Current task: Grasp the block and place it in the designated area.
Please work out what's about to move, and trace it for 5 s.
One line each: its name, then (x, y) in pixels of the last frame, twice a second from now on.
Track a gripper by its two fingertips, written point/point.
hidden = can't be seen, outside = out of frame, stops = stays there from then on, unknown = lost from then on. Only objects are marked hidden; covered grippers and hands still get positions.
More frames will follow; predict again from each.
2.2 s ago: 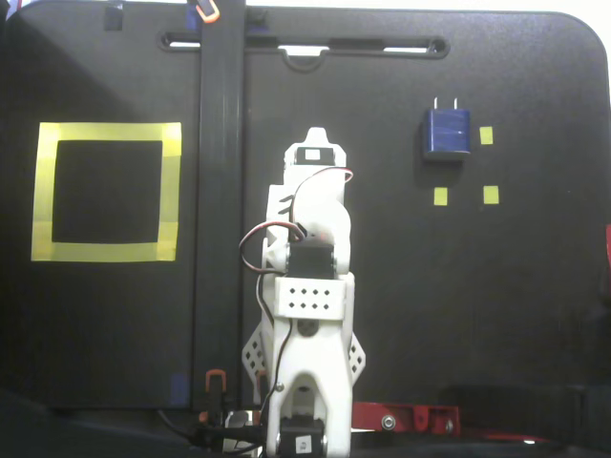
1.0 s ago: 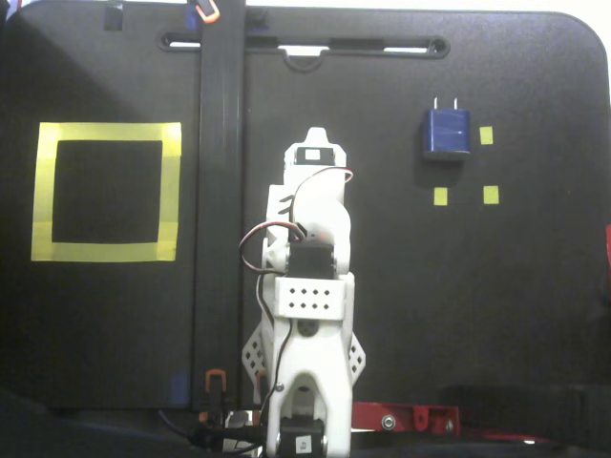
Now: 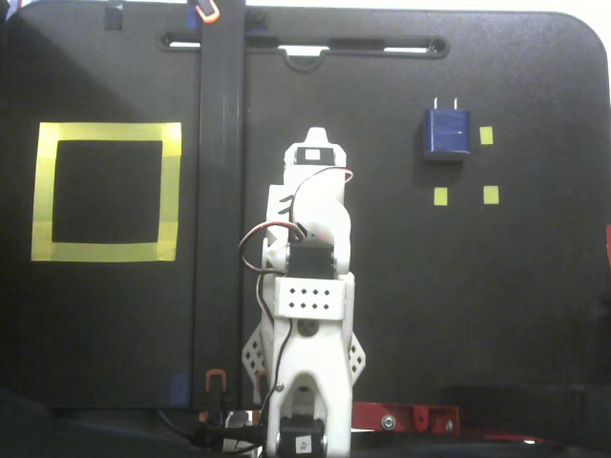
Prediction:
gripper: (317, 131)/(317, 131) (318, 124)/(318, 124) (322, 64)/(322, 64) (326, 31)/(326, 31) (356, 36)/(356, 36) (458, 82)/(458, 82) (484, 100)/(484, 100) (493, 75)/(493, 75) (505, 44)/(505, 44) (493, 63)/(493, 63) (479, 85)/(479, 85)

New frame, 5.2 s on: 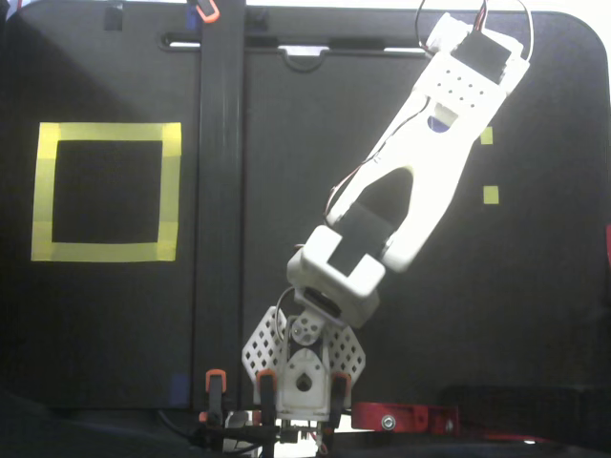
gripper: (478, 87)/(478, 87) (472, 97)/(472, 97) (472, 81)/(472, 81) (457, 105)/(457, 105) (461, 104)/(458, 104) (482, 108)/(403, 115) (481, 116)/(401, 121) (478, 120)/(403, 125) (476, 131)/(403, 133) (478, 133)/(406, 136) (478, 134)/(436, 136)

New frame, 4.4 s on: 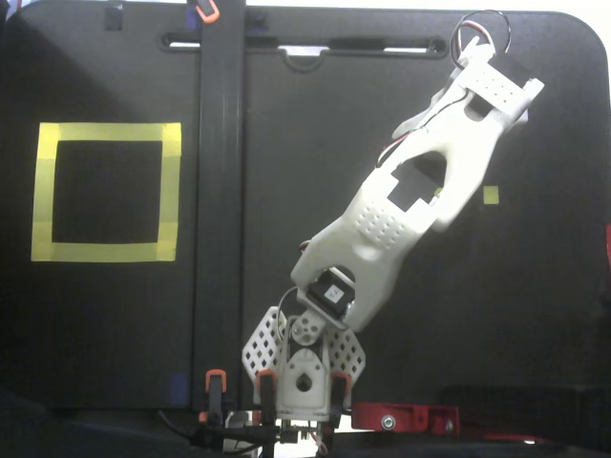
gripper: (478, 134)/(406, 136) (478, 134)/(436, 136) (477, 135)/(435, 136) (468, 137)/(425, 139) (464, 120)/(418, 121) (460, 119)/(414, 119) (392, 87)/(346, 84) (291, 76)/(244, 75) (203, 102)/(155, 103) (147, 143)/(98, 148) (135, 158)/(87, 164)

